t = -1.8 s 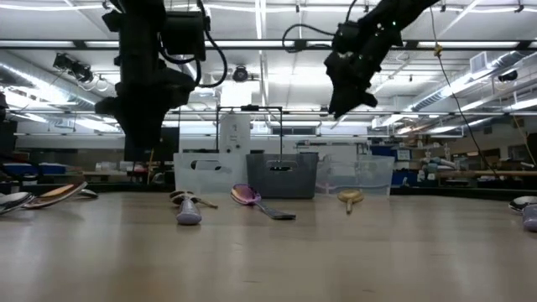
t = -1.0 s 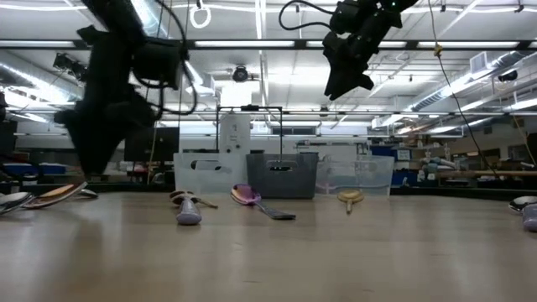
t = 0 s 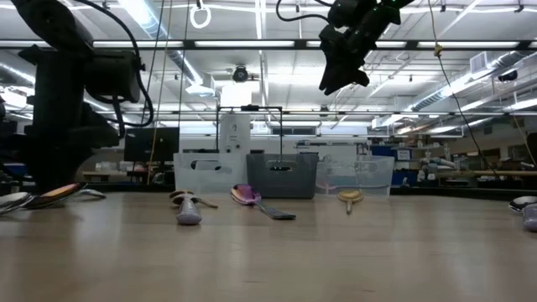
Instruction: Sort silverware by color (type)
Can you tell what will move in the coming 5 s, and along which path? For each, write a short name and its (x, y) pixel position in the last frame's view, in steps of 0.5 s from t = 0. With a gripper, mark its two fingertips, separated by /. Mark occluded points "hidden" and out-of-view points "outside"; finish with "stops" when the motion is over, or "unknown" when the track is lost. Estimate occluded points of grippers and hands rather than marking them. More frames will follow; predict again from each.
small gray-handled spoon: (65, 195) (105, 171) (145, 147) (199, 118) (227, 121) (215, 158) (211, 173) (211, 182) (211, 186) stops
robot's left gripper: (45, 204)/(54, 205) (76, 190)/(80, 190) (144, 151)/(147, 148) (210, 110)/(213, 106) (228, 121)/(231, 119) (216, 158)/(219, 157) (211, 189)/(214, 189) (209, 195)/(217, 194) (212, 179)/(221, 177) (215, 133)/(224, 129) (182, 93)/(189, 84)
robot's right gripper: (319, 88)/(324, 94) (318, 88)/(323, 93) (317, 87)/(321, 92) (308, 80)/(312, 86) (303, 77)/(308, 83) (301, 74)/(305, 80) (300, 73)/(304, 79) (300, 73)/(304, 79) (300, 74)/(304, 79) (301, 76)/(306, 80) (303, 82)/(307, 86)

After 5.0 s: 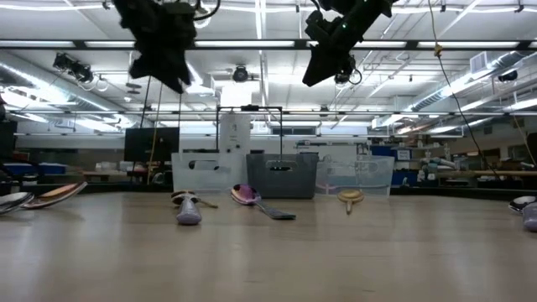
silver spoon with gray handle: (8, 203) (8, 203) (8, 203) (8, 203) (8, 203) (8, 203) (10, 204) (19, 201) (34, 175) (49, 154) (51, 132)
robot's left gripper: (182, 93)/(189, 84) (128, 99)/(138, 88) (7, 116)/(25, 105) outside outside outside outside outside outside (23, 154)/(32, 152) (20, 132)/(27, 131)
robot's right gripper: (303, 82)/(307, 86) (299, 79)/(303, 82) (297, 77)/(301, 80) (294, 74)/(297, 77) (292, 72)/(296, 76) stops

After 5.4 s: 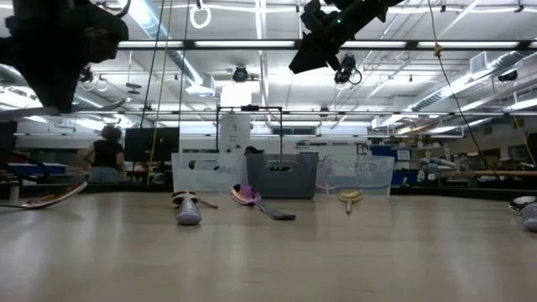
silver spoon with gray handle: (60, 110) (138, 113) (193, 102) (213, 94) (211, 124) (208, 153) (206, 176) (206, 183) stops
robot's left gripper: (58, 113)/(65, 112) (137, 115)/(143, 113) (195, 106)/(199, 103) (212, 99)/(215, 97) (222, 98)/(225, 96) (225, 144)/(229, 143) (212, 177)/(215, 176) (208, 179)/(214, 177) (206, 152)/(215, 148) (137, 124)/(147, 118) (71, 134)/(81, 129)

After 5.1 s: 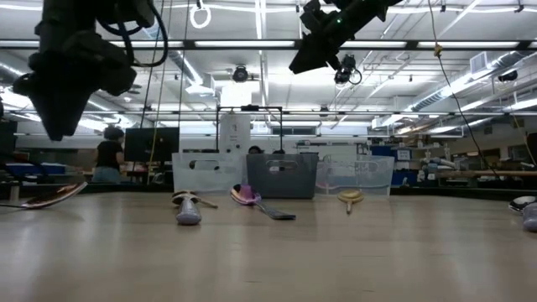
iridescent copper-purple spoon: (38, 200) (38, 200) (38, 200) (39, 196) (44, 185) (74, 145) (206, 94) (232, 75) (259, 60) (277, 49) (278, 47)
robot's left gripper: (57, 139)/(68, 134) outside/(14, 160) outside outside outside (85, 146)/(86, 145) (212, 91)/(213, 90) (231, 67)/(232, 66) (261, 56)/(261, 55) (273, 43)/(273, 42) (273, 39)/(274, 37)
robot's right gripper: (289, 68)/(293, 72) (289, 67)/(292, 71) (287, 65)/(291, 70) (286, 64)/(290, 68) (286, 64)/(289, 68) (284, 61)/(287, 65) (285, 63)/(289, 68) (272, 53)/(278, 63) (270, 53)/(279, 62) (278, 62)/(286, 67) (280, 64)/(281, 64)

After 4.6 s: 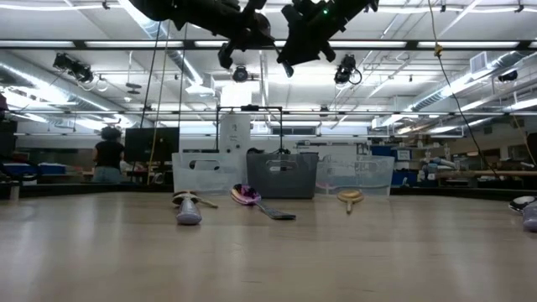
iridescent copper-purple spoon: (277, 48) (278, 47) (289, 66) (309, 105) (331, 146) (342, 165) (344, 169) (344, 176) (345, 178) (345, 181) (346, 185)
robot's left gripper: (273, 41)/(274, 40) (272, 42)/(274, 38) (265, 73)/(272, 66) (252, 97)/(259, 91) (248, 97)/(255, 91) (249, 96)/(257, 89) (250, 95)/(257, 89) (250, 95)/(257, 89) (250, 95)/(257, 89) (249, 94)/(257, 88) (223, 102)/(231, 96)
robot's right gripper: (278, 62)/(285, 66) (280, 64)/(281, 65) (299, 85)/(300, 86) (324, 123)/(325, 123) (350, 157)/(350, 157) (362, 180)/(363, 180) (362, 180)/(364, 181) (361, 179)/(365, 181) (359, 179)/(367, 181) (355, 172)/(368, 177) (334, 141)/(347, 146)

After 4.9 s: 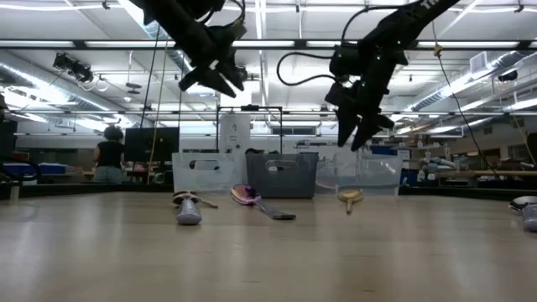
long gold spoon: hidden hidden hidden hidden hidden hidden hidden hidden (39, 162) (127, 124) (196, 89)
robot's left gripper: (236, 96)/(243, 89) (168, 120)/(175, 116) (80, 140)/(83, 138) outside outside outside outside outside outside (109, 129)/(110, 128) (194, 98)/(194, 97)
robot's right gripper: (338, 146)/(351, 151) (320, 122)/(332, 129) (303, 106)/(313, 113) (301, 105)/(311, 112) (299, 103)/(309, 111) (296, 101)/(307, 109) (295, 99)/(305, 108) (295, 100)/(306, 109) (291, 96)/(302, 104) (288, 90)/(296, 101) (287, 89)/(295, 101)

